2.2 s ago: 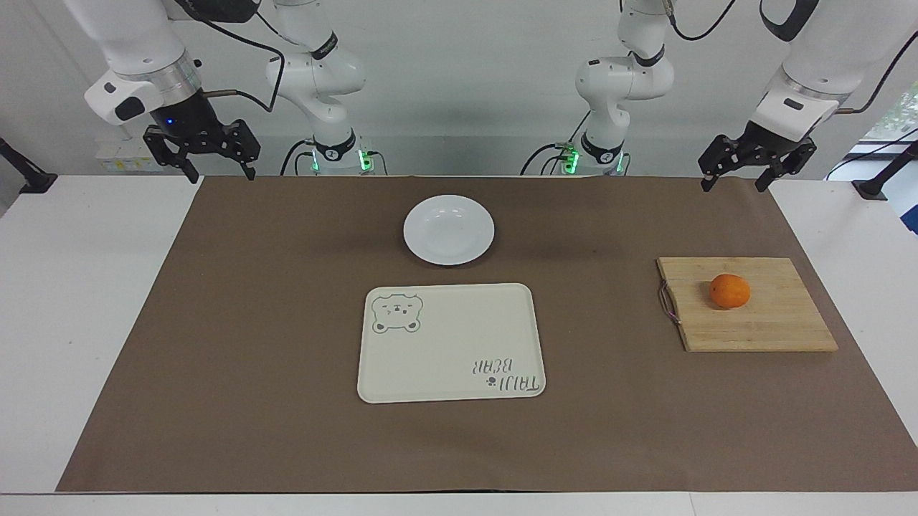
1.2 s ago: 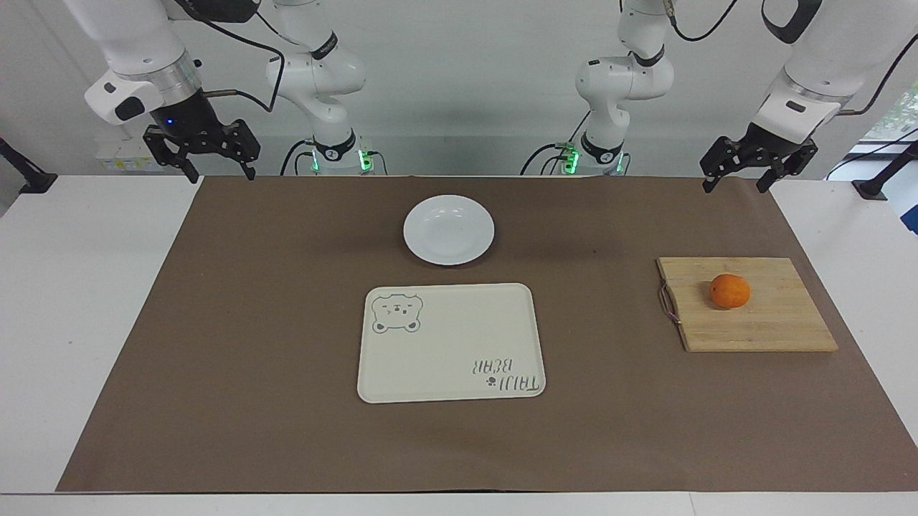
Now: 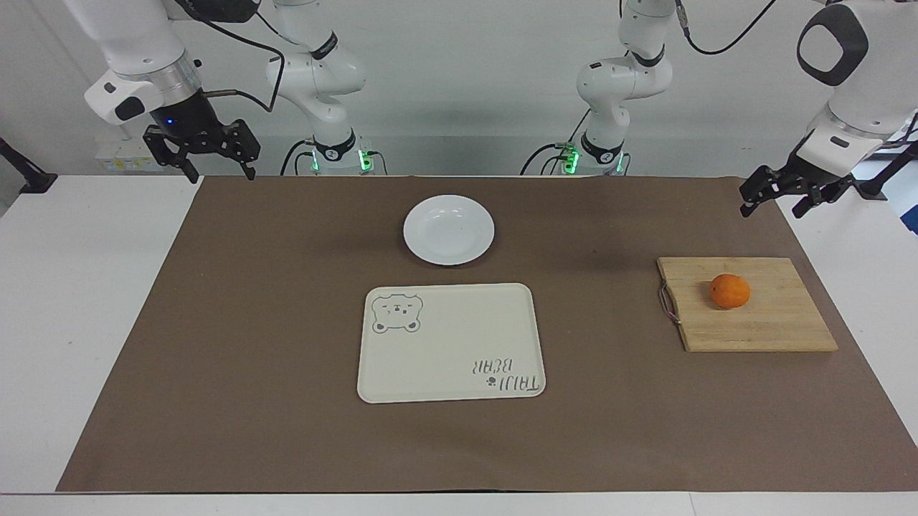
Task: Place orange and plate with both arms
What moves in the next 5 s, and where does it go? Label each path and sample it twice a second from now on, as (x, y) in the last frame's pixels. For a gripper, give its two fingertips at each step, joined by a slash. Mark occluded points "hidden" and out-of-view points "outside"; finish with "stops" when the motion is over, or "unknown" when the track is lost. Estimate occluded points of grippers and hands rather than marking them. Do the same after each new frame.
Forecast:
orange: (730, 291) (730, 291) (730, 291) (730, 291) (730, 291) (731, 291) (732, 291) (747, 279) (745, 250) (693, 226) (606, 206)
robot's left gripper: (749, 212)/(798, 212) (759, 234)/(806, 235) (744, 266)/(789, 268) (735, 286)/(778, 290) (714, 294)/(754, 298) (712, 294)/(747, 297) (713, 294)/(744, 297) (732, 283)/(765, 285) (726, 252)/(761, 251) (676, 227)/(713, 227) (581, 212)/(617, 209)

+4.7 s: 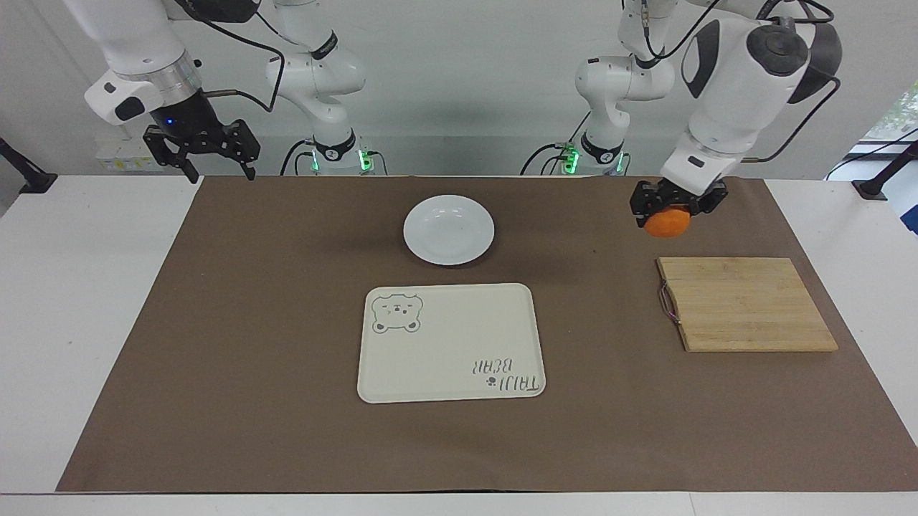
orange: (667, 221) (578, 199) (527, 204) (476, 221) (457, 229) (450, 238) stops
robot's left gripper: (645, 224)/(682, 223) (557, 203)/(592, 201) (507, 209)/(539, 209) (455, 227)/(484, 228) (439, 235)/(466, 236) (437, 231)/(472, 232) (500, 253)/(540, 253) (600, 255)/(643, 259) (672, 239)/(720, 241) (687, 206)/(736, 206) (693, 200)/(743, 199)

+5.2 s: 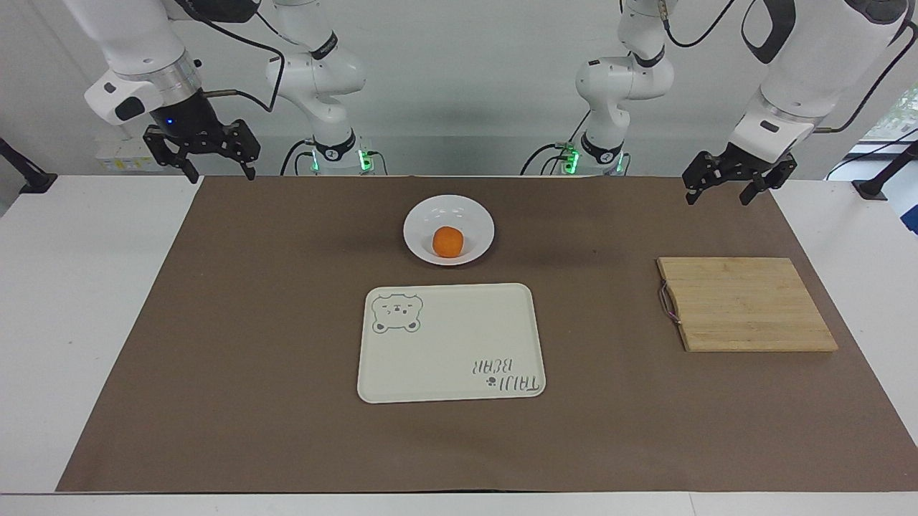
orange: (448, 242) (448, 242) (448, 242) (448, 242) (448, 242) (448, 242) (448, 242) (450, 243) (445, 252) (445, 270) (453, 320)
white plate: (449, 229) (449, 229) (449, 229) (449, 229) (449, 229) (449, 229) (449, 229) (450, 230) (447, 238) (449, 256) (460, 303)
robot's right gripper: (198, 178)/(250, 176) (236, 187)/(282, 179) (330, 235)/(364, 220) (370, 246)/(397, 230) (394, 246)/(417, 231) (404, 243)/(425, 229) (412, 239)/(429, 226) (421, 235)/(422, 234) (415, 245)/(416, 244) (417, 261)/(418, 261) (423, 303)/(424, 302)

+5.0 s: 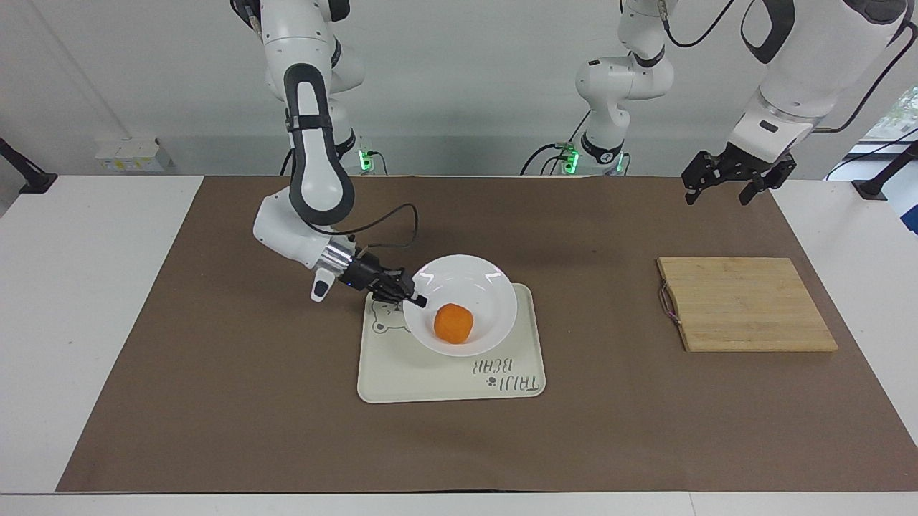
orange: (453, 322) (453, 352) stops
white plate: (460, 305) (459, 333) stops
robot's right gripper: (424, 305)/(425, 305) (423, 331)/(425, 331) (421, 332)/(424, 331) (403, 329)/(425, 317) (347, 318)/(379, 305) (282, 290)/(318, 281) (222, 262)/(262, 258) (193, 201)/(240, 199) (178, 163)/(231, 162) (183, 161)/(237, 160) (185, 162)/(240, 161)

